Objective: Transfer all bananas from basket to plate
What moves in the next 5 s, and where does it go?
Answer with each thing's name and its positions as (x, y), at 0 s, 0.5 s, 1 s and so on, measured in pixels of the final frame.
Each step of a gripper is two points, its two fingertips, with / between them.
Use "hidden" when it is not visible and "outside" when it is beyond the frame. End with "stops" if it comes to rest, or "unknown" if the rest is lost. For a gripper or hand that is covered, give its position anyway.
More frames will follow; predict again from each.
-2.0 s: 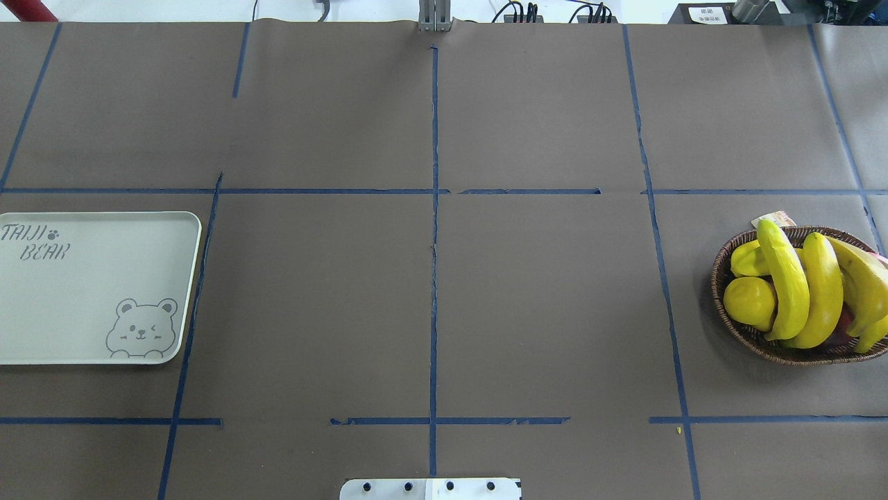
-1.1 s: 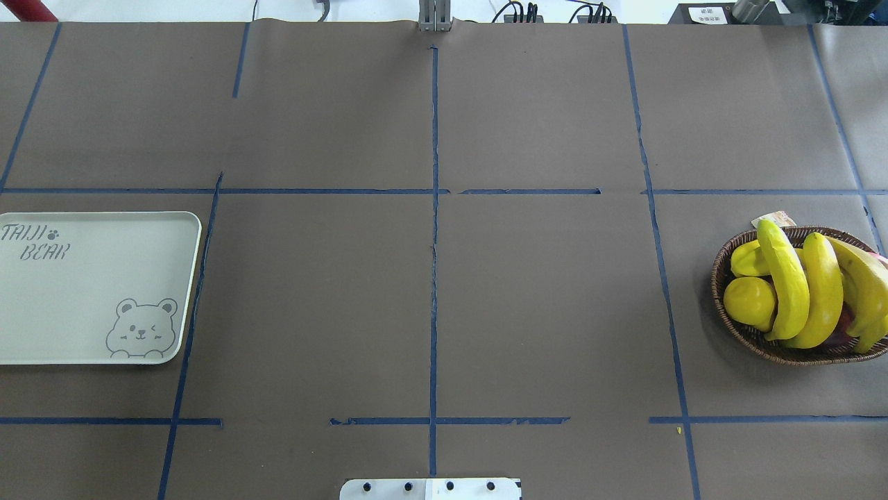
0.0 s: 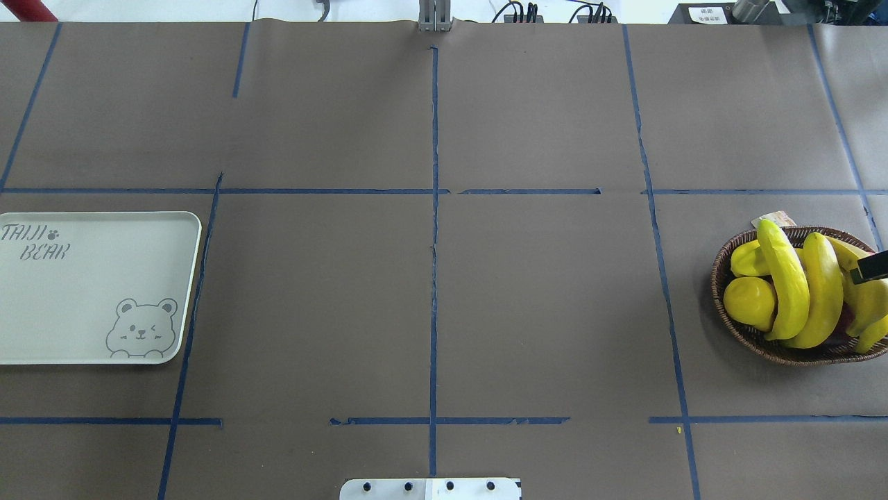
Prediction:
dark yellow banana: (864, 279) (864, 279) (865, 278) (872, 241) (861, 209) (752, 183) (624, 180) (495, 202) (425, 221) (411, 224) (403, 225)
robot's left gripper: outside outside outside outside outside outside outside (75, 156)/(121, 143) (221, 165)/(270, 133) (326, 187)/(367, 140) (358, 203)/(399, 156)
robot's right gripper: (856, 278)/outside (853, 297)/outside (856, 295)/(881, 292) (872, 270)/outside (870, 233)/outside (748, 195)/(770, 196) (604, 192)/(627, 195) (479, 215)/(501, 221) (407, 236)/(429, 243) (383, 234)/(405, 243) (380, 238)/(401, 246)

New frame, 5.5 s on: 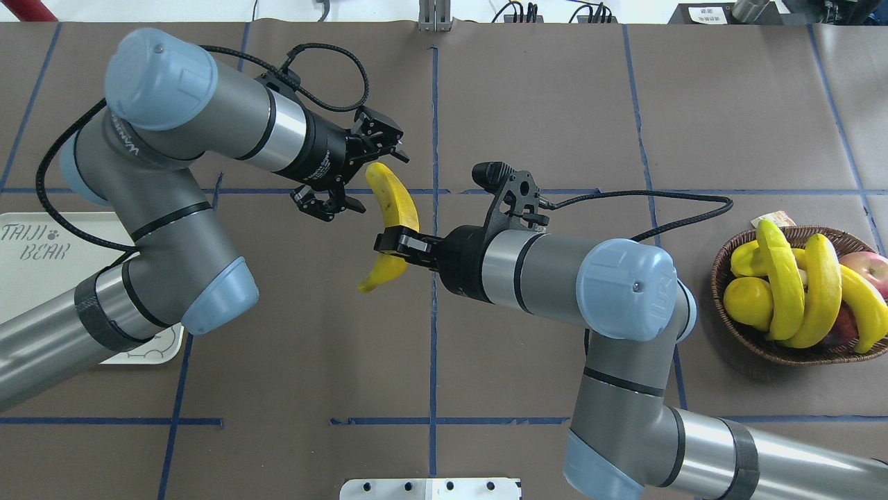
dark yellow banana: (395, 226) (394, 228) (386, 223) (287, 222) (164, 223) (83, 247) (14, 257) (9, 263) stops
robot's left gripper: (372, 205)/(407, 166) (385, 193)/(400, 177) (370, 183)/(384, 168) (282, 176)/(297, 162) (158, 186)/(174, 176) (56, 221)/(75, 215) (8, 227)/(27, 221) outside/(16, 225) outside/(18, 230) outside/(1, 206) outside/(12, 187)
robot's right gripper: (377, 244)/(399, 252) (377, 244)/(399, 252) (374, 230)/(420, 249) (413, 204)/(464, 225) (486, 195)/(540, 207) (575, 178)/(634, 175) (621, 171)/(681, 161) (623, 172)/(684, 161) (625, 175)/(685, 164) (685, 209)/(748, 199) (756, 256)/(815, 247)

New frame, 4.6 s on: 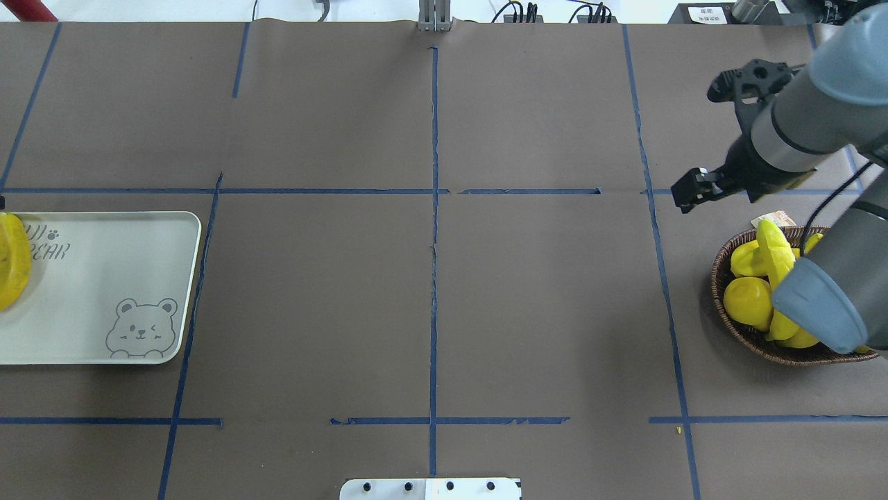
bright yellow banana: (784, 279) (784, 279) (784, 279) (782, 282) (782, 280) (782, 275) (688, 245) (570, 223) (476, 229) (436, 231) (415, 235)
robot's left gripper: outside/(5, 198) outside/(13, 186) outside/(13, 185) outside/(13, 185) outside/(13, 185) outside/(15, 184) (20, 176)/(60, 156) (135, 165)/(171, 135) (262, 171)/(300, 135) (346, 195)/(387, 160) (385, 219)/(427, 187)
robot's right gripper: (705, 220)/(768, 210) (761, 265)/(818, 256) (758, 292)/(809, 282) (762, 296)/(803, 288) (769, 294)/(793, 289) (766, 287)/(792, 283) (670, 251)/(694, 249) (529, 227)/(550, 230) (443, 238)/(463, 242) (407, 240)/(427, 245) (399, 240)/(420, 245)

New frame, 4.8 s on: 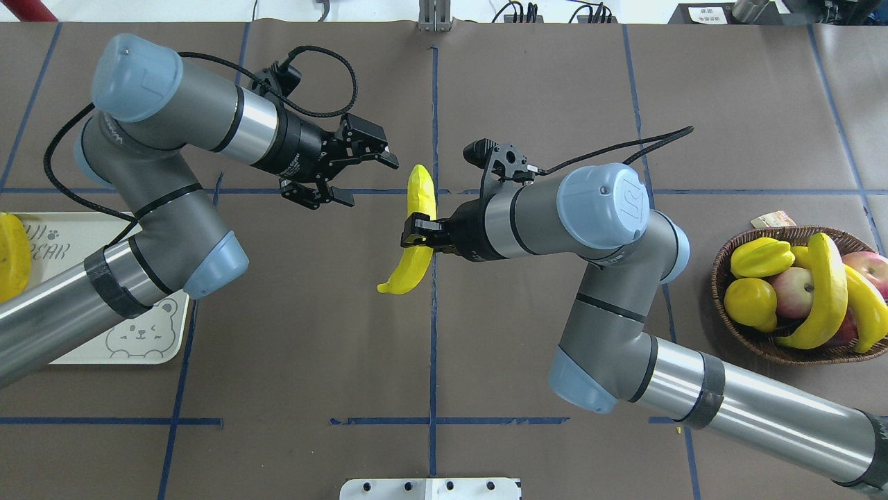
bright yellow banana: (416, 232) (413, 238) (410, 244) (408, 248) (407, 249) (407, 250) (371, 235) (302, 204) (191, 197) (92, 257) (52, 272)
robot's left gripper: (365, 209)/(407, 175) (395, 225)/(438, 194) (396, 226)/(437, 196) (408, 221)/(431, 205) (411, 220)/(430, 207) (410, 215)/(426, 202) (385, 203)/(400, 190) (295, 172)/(310, 158) (185, 170)/(200, 156) (84, 230)/(103, 219) (44, 252)/(65, 242)
robot's right gripper: (402, 240)/(422, 245) (398, 241)/(419, 246) (396, 242)/(417, 247) (396, 243)/(416, 247) (395, 242)/(417, 247) (383, 237)/(431, 249) (382, 232)/(433, 245) (410, 222)/(462, 237) (481, 199)/(538, 209) (559, 175)/(617, 175) (585, 170)/(643, 166)

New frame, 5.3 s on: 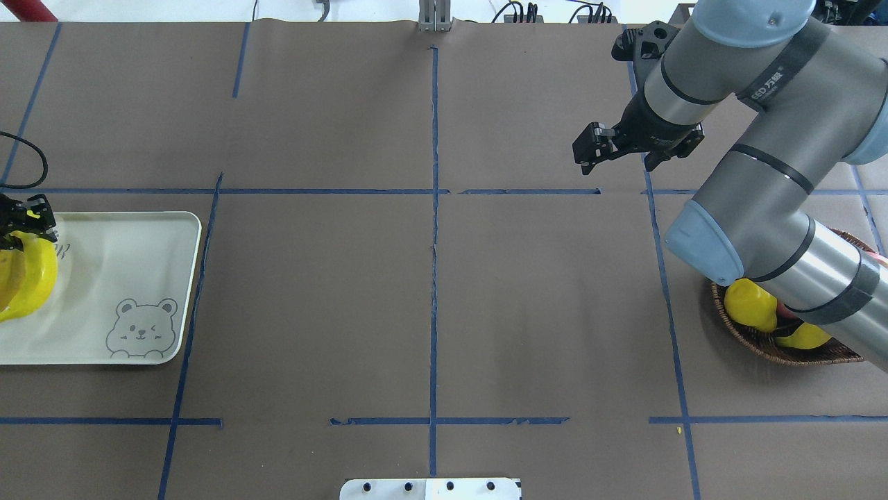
curved yellow banana: (826, 294) (826, 294) (826, 294) (826, 294) (826, 294) (826, 294) (826, 294) (826, 294) (823, 293) (817, 290) (813, 276)
robot's left gripper: (31, 249)/(52, 239) (22, 244)/(44, 234) outside/(37, 209) outside/(45, 188) outside/(53, 179) (1, 194)/(56, 177) stops
robot's right gripper: (585, 170)/(643, 166) (585, 171)/(642, 167) (588, 169)/(645, 166) (656, 192)/(716, 182) (764, 246)/(826, 233) (801, 280)/(864, 279) (785, 303)/(847, 308) (801, 311)/(862, 316) (801, 312)/(845, 316) (799, 311)/(835, 314) (800, 304)/(826, 307)

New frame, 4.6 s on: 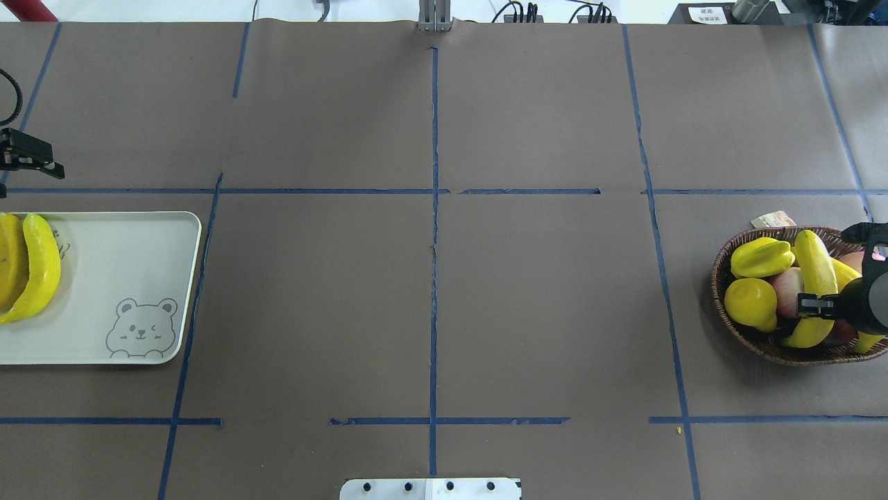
curved yellow banana: (816, 289) (812, 272) (772, 251) (658, 219) (563, 209) (489, 210) (449, 212) (423, 217) (419, 224) stops
robot's left gripper: (6, 191)/(60, 174) (6, 192)/(60, 174) (25, 193)/(77, 175) (126, 189)/(176, 170) (243, 189)/(291, 169) (300, 182)/(349, 160) (346, 187)/(394, 161) (378, 188)/(427, 159) (394, 199)/(441, 168) (411, 199)/(439, 179) (416, 195)/(433, 183)
robot's right gripper: (801, 310)/(832, 313) (799, 301)/(825, 303) (771, 262)/(794, 267) (648, 221)/(669, 224) (546, 228)/(566, 229) (468, 226)/(488, 229) (427, 230)/(448, 234) (410, 234)/(431, 239) stops

